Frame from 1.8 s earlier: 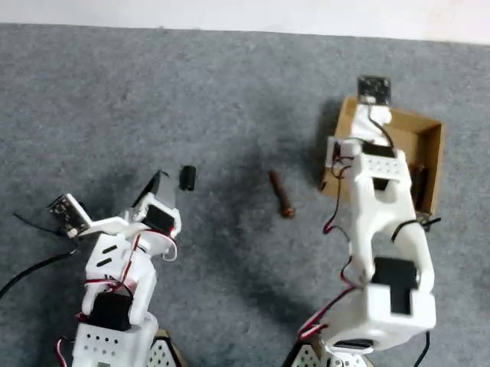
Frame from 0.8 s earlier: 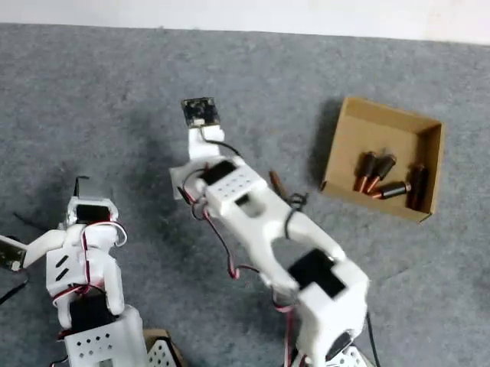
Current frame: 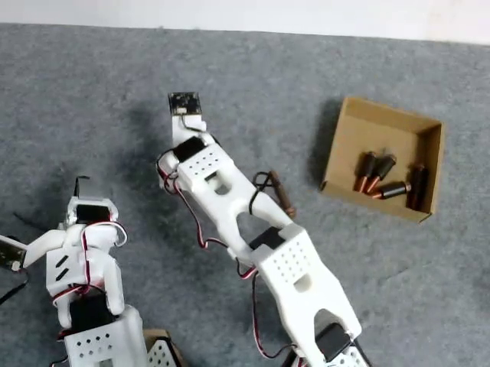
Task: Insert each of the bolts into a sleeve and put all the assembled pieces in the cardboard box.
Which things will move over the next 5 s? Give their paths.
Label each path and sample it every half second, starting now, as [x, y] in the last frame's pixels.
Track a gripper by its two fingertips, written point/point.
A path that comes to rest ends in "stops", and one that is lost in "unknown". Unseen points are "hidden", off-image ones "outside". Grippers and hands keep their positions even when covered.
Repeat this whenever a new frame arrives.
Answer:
black sleeve: hidden hidden hidden [205, 177] hidden hidden hidden [332, 204] [341, 211] [356, 214] [358, 211]
left gripper: [77, 178]/[85, 177] [77, 178]/[85, 177] [77, 178]/[85, 177] [77, 178]/[85, 177] [77, 178]/[85, 177] [77, 178]/[85, 177] [77, 178]/[85, 177] [128, 175]/[136, 176] [214, 177]/[225, 181] [277, 184]/[301, 184] [267, 200]/[289, 193]
right gripper: [178, 179]/[200, 177] [180, 179]/[194, 177] [191, 175]/[206, 174] [198, 177]/[213, 176] [239, 128]/[254, 130] [263, 122]/[279, 125] [292, 147]/[308, 148] [314, 188]/[331, 190] [330, 211]/[349, 214] [346, 211]/[364, 217] [349, 207]/[367, 213]

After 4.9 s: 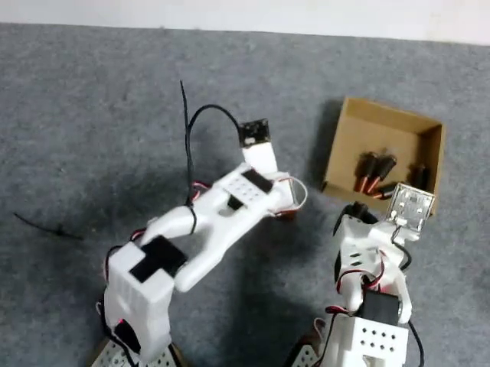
black sleeve: [358, 211] [358, 212] [357, 214] [357, 215] [356, 216] [354, 219] [354, 219] [354, 219] [354, 219] [354, 219] [340, 222]
copper bolt: [282, 195] [258, 194] [234, 193] [201, 196] [144, 207] [142, 200] [133, 203] [139, 200] [142, 198] [141, 197] [137, 203]
left gripper: [272, 200]/[294, 193] [249, 198]/[267, 195] [227, 196]/[239, 198] [193, 196]/[200, 204] [132, 203]/[135, 214] [136, 198]/[147, 204] [127, 215]/[151, 196] [133, 219]/[158, 187] [133, 217]/[152, 186] [129, 212]/[138, 190] [123, 208]/[130, 195]
right gripper: [349, 206]/[367, 213] [348, 208]/[367, 214] [347, 210]/[366, 215] [347, 211]/[365, 216] [346, 212]/[365, 217] [344, 216]/[363, 222] [344, 216]/[363, 222] [344, 217]/[363, 222] [344, 217]/[363, 222] [344, 217]/[363, 222] [329, 221]/[348, 223]

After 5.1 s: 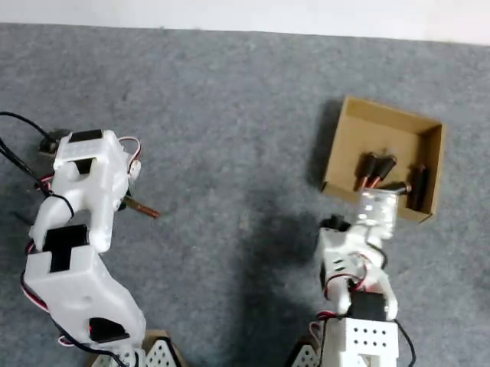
black sleeve: [336, 223] [279, 193] [219, 226] [220, 228] [222, 230] [242, 223] [289, 202] hidden hidden hidden hidden
copper bolt: [136, 205] [162, 170] [185, 183] [197, 199] [209, 216] [237, 218] [289, 200] [322, 186] [343, 175] [355, 166] [356, 166]
left gripper: [122, 207]/[129, 196] [155, 170]/[164, 164] [175, 170]/[185, 167] [188, 188]/[198, 185] [201, 206]/[211, 203] [192, 210]/[205, 200] [149, 194]/[169, 165] [125, 190]/[143, 163] [113, 195]/[125, 183] [109, 199]/[117, 197] [126, 211]/[133, 212]
right gripper: [325, 222]/[345, 223] [270, 191]/[286, 187] [209, 225]/[225, 214] [211, 227]/[227, 216] [213, 229]/[228, 217] [233, 220]/[249, 210] [280, 196]/[299, 190] [313, 179]/[331, 177] [336, 168]/[353, 168] [345, 166]/[362, 167] [324, 193]/[334, 192]

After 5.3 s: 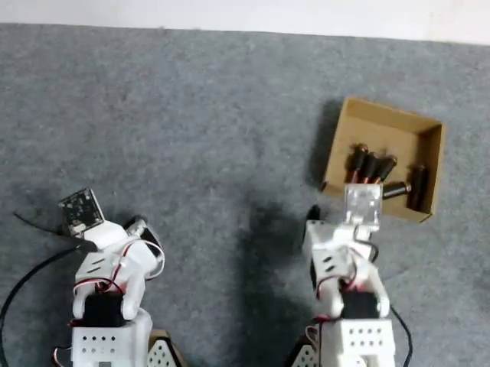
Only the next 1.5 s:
left gripper: [136, 217]/[143, 220] [138, 231]/[146, 232] [141, 244]/[149, 244] [143, 252]/[151, 251]
right gripper: [312, 209]/[318, 207] [323, 231]/[330, 231] [335, 254]/[342, 254] [342, 268]/[349, 268]

